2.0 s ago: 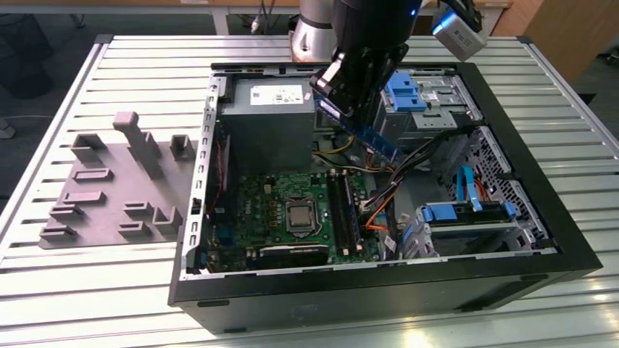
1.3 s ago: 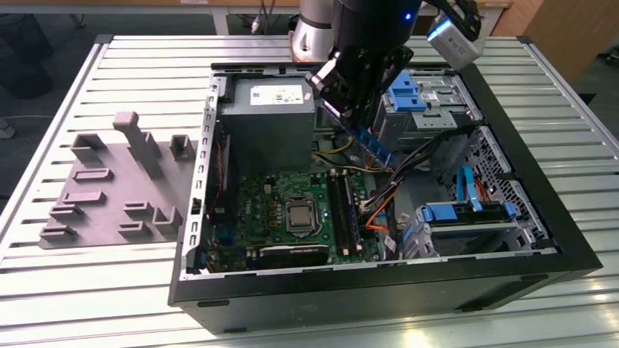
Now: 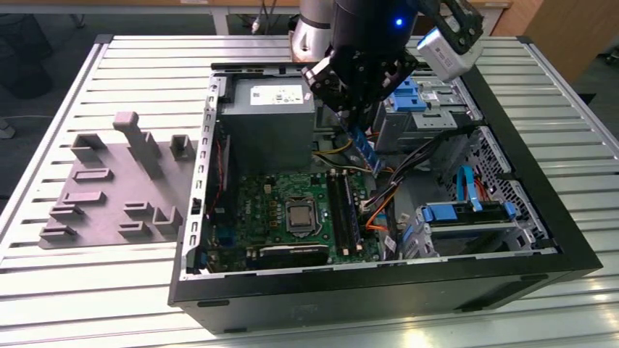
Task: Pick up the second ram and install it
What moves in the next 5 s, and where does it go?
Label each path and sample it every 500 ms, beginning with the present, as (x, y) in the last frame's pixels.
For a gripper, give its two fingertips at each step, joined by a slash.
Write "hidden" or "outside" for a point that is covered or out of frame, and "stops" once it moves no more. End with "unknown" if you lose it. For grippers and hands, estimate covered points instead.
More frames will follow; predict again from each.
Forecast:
blue RAM stick: (356, 139) (355, 141) (355, 142) (355, 144) (354, 147) (353, 151) (353, 151) (352, 154) (351, 159) (350, 166) (350, 171)
black robot gripper: (352, 134)/(358, 131) (352, 136)/(358, 134) (352, 137)/(357, 135) (351, 139)/(357, 137) (351, 143)/(356, 141) (350, 146)/(356, 144) (350, 146)/(356, 144) (349, 149)/(355, 148) (348, 155)/(354, 154) (347, 160)/(353, 159) (347, 165)/(353, 164)

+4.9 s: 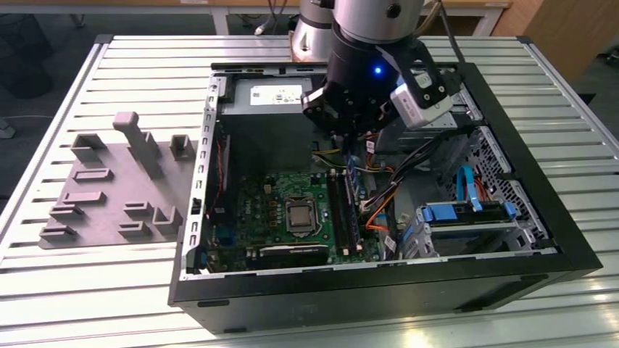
blue RAM stick: (350, 170) (349, 174) (348, 179) (347, 184) (347, 186) (347, 189) (346, 192) (346, 194) (346, 196) stops
black robot gripper: (347, 164)/(353, 163) (346, 168)/(352, 167) (346, 173)/(351, 172) (344, 178)/(350, 177) (344, 181)/(350, 180) (344, 183)/(350, 182) (344, 186)/(349, 185) (343, 189)/(349, 188) (343, 191)/(348, 190) stops

